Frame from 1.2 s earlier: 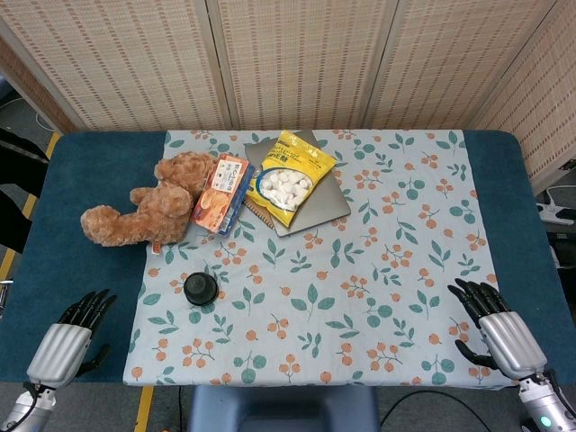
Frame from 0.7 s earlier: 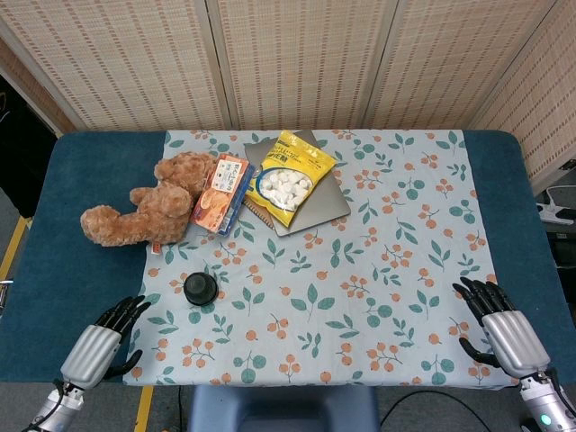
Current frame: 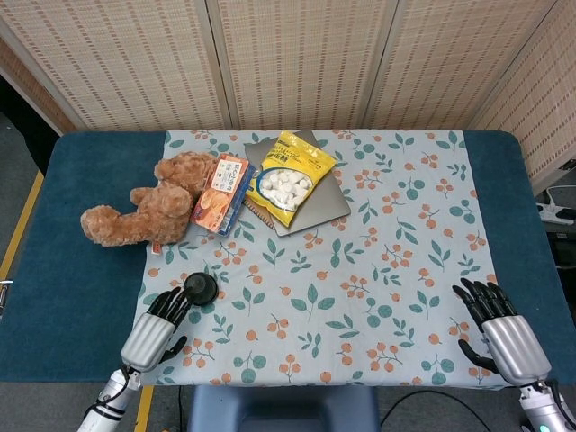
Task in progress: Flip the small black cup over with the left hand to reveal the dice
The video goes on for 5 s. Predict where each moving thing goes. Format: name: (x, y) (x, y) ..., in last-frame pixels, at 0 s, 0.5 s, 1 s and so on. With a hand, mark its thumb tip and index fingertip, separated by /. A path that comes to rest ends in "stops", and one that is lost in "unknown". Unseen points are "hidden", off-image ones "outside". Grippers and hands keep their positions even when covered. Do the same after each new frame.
small black cup: (200, 288) (200, 288) (200, 288) (200, 288) (200, 286) (201, 282) (205, 279) (208, 273) (189, 258) (180, 260) (191, 280)
round black base with dice: (202, 289) (202, 289) (202, 289) (202, 289) (202, 287) (202, 283) (206, 280) (212, 272) (196, 260) (187, 263) (193, 281)
left robot hand: (185, 337)/(195, 292) (186, 323)/(198, 282) (192, 317)/(205, 277) (197, 314)/(209, 275) (198, 308)/(210, 268) (197, 301)/(207, 262) (202, 297)/(206, 258) (213, 299)/(201, 267) (193, 283)/(177, 251) (179, 281)/(173, 245) (186, 297)/(197, 261)
right robot hand: (460, 340)/(453, 286) (460, 340)/(453, 286) (460, 340)/(453, 286) (459, 339)/(452, 286) (458, 340)/(451, 287) (457, 341)/(450, 287) (457, 342)/(449, 288) (454, 344)/(445, 290) (453, 346)/(443, 293) stops

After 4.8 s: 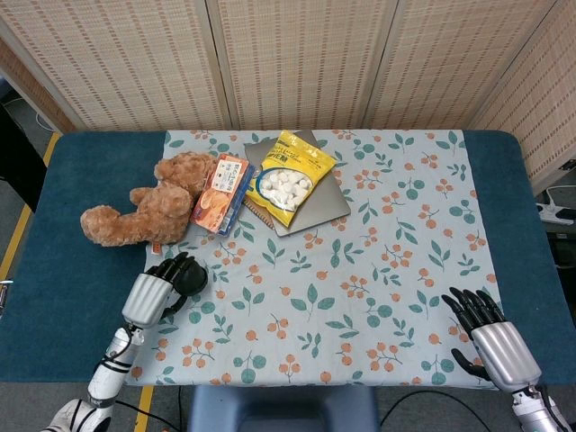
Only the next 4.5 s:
small black cup: (189, 278) (193, 283) (196, 292) (197, 295) (197, 295) (197, 294) (196, 290) (190, 274) (160, 284) (161, 289)
round black base with dice: (192, 279) (195, 284) (198, 293) stops
left robot hand: (184, 295)/(193, 258) (189, 300)/(202, 265) (191, 312)/(205, 272) (197, 320)/(211, 278) (196, 313)/(210, 271) (193, 310)/(202, 275) (191, 305)/(199, 272) (185, 292)/(192, 264) (157, 300)/(164, 271) (157, 301)/(172, 259)

